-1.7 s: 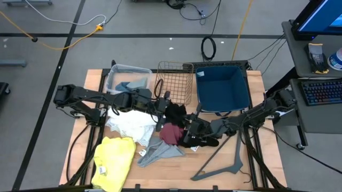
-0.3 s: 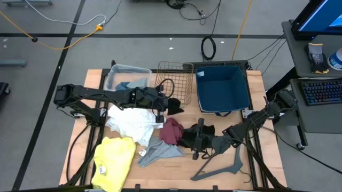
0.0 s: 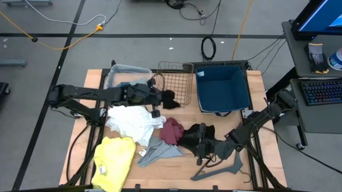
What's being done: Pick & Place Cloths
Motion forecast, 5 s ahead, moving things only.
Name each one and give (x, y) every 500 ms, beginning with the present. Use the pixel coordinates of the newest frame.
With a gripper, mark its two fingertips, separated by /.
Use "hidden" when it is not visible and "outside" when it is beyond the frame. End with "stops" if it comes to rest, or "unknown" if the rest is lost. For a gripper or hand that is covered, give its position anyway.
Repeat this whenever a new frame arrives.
black socks: (169, 100) (151, 80) (136, 71) (131, 74) (127, 79) (130, 82) stops
robot's left gripper: (169, 96)/(169, 97) (150, 76)/(151, 76) (133, 64)/(133, 64) (127, 65)/(127, 65) (127, 68)/(127, 68) (130, 75)/(130, 75) (129, 78)/(129, 78) (130, 81)/(130, 81) (130, 82)/(131, 82) (129, 80)/(133, 83) (125, 77)/(133, 82)
robot's right gripper: (183, 145)/(183, 136) (185, 149)/(186, 141) (188, 154)/(188, 145) stops

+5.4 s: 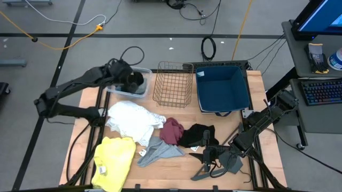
black garment with tag: (197, 136) (197, 136) (197, 136) (197, 136) (197, 136) (197, 136) (196, 136) (196, 136) (195, 138) (193, 140) (191, 144)
robot's left gripper: (128, 77)/(135, 83) (141, 83)/(145, 91) (148, 89)/(151, 99) (152, 95)/(154, 105) (151, 100)/(153, 109) (143, 101)/(145, 110) (143, 104)/(144, 113) (143, 104)/(144, 113) (143, 103)/(144, 113) (145, 106)/(145, 116) (148, 113)/(146, 124)
robot's right gripper: (189, 153)/(189, 145) (189, 153)/(189, 145) (190, 152)/(190, 144) (192, 155)/(192, 147) (195, 147)/(195, 139) (198, 144)/(197, 135) (202, 142)/(201, 134) (202, 136)/(202, 128) (204, 135)/(205, 129) (202, 138)/(202, 137) (195, 143)/(195, 143)

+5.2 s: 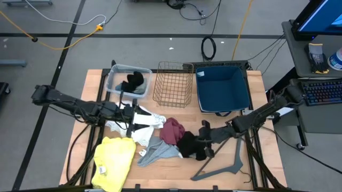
black garment with tag: (191, 145) (188, 144) (183, 138) (181, 129) (179, 129) (177, 130) (176, 131) (176, 128) (178, 122) (182, 107) (178, 84)
robot's left gripper: (152, 115)/(150, 126) (159, 119)/(157, 130) (162, 120)/(160, 131) (162, 119)/(160, 132) (170, 118)/(167, 134) (179, 122)/(176, 137) (179, 128)/(179, 129) (179, 125)/(179, 125) (180, 119)/(180, 119) (183, 103)/(183, 103) (177, 76)/(177, 76)
robot's right gripper: (193, 142)/(193, 142) (192, 140)/(192, 140) (189, 131)/(189, 131) (187, 123)/(187, 123) (181, 124)/(181, 124) (180, 125)/(180, 125) (180, 127)/(180, 127) (183, 140)/(183, 134) (189, 151)/(187, 145) (197, 162)/(194, 156) (202, 165)/(200, 159)

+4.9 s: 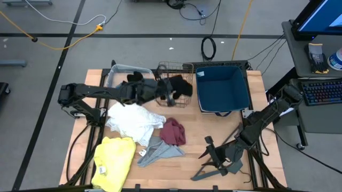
black garment with tag: (180, 87) (173, 70) (173, 72) (175, 81) (174, 86) (173, 87) (173, 89) stops
robot's left gripper: (179, 81)/(179, 81) (172, 64)/(172, 64) (172, 65)/(172, 65) (178, 74)/(178, 74) (176, 78)/(176, 78) (175, 79)/(176, 81) (170, 77)/(174, 84) (166, 75)/(170, 84) (158, 79)/(162, 88) (160, 84)/(163, 93) (161, 94)/(163, 104)
robot's right gripper: (202, 165)/(199, 159) (203, 166)/(200, 160) (203, 166)/(200, 160) (203, 166)/(200, 160) (203, 166)/(200, 160) (203, 166)/(200, 160) (202, 167)/(199, 161) (200, 169)/(197, 163) (195, 162)/(193, 156) (192, 157)/(190, 151) (189, 157)/(188, 151)

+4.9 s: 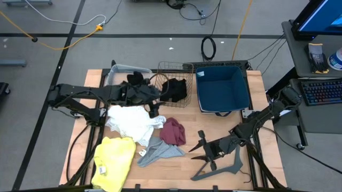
robot's left gripper: (162, 92)/(165, 101) (156, 100)/(158, 109) (149, 107)/(151, 116) (148, 109)/(149, 118) (148, 110)/(149, 119) (148, 110)/(149, 119) (148, 111)/(149, 120) (149, 113)/(150, 123) (155, 118)/(155, 129) (164, 121)/(163, 131) (166, 120)/(164, 130)
robot's right gripper: (191, 158)/(189, 152) (184, 150)/(183, 145) (180, 146)/(179, 137) (173, 143)/(173, 132) (173, 140)/(173, 130) (175, 139)/(175, 134) (173, 136)/(173, 136) (172, 134)/(172, 134) (172, 129)/(172, 128) (171, 126)/(171, 125) (171, 126)/(171, 126)

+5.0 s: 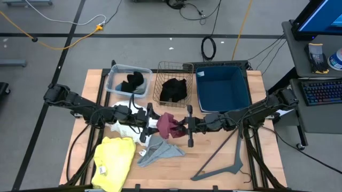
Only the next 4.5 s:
maroon garment: (170, 126) (170, 127) (171, 118) (172, 103) (173, 88) (174, 80) (176, 77) stops
robot's left gripper: (166, 120)/(164, 130) (165, 127)/(165, 127) (167, 118)/(167, 119) (169, 104)/(169, 104) (171, 84)/(171, 84) (170, 70)/(170, 70) (176, 71)/(176, 71) (174, 68)/(174, 68) (172, 68)/(172, 68) (172, 74)/(172, 74)
robot's right gripper: (171, 126)/(171, 126) (171, 127)/(172, 126) (175, 136)/(174, 130) (182, 145)/(181, 137) (190, 154)/(189, 146) (194, 161)/(192, 154) (199, 155)/(197, 149) (209, 145)/(206, 138) (211, 143)/(209, 137) (211, 143)/(209, 136)

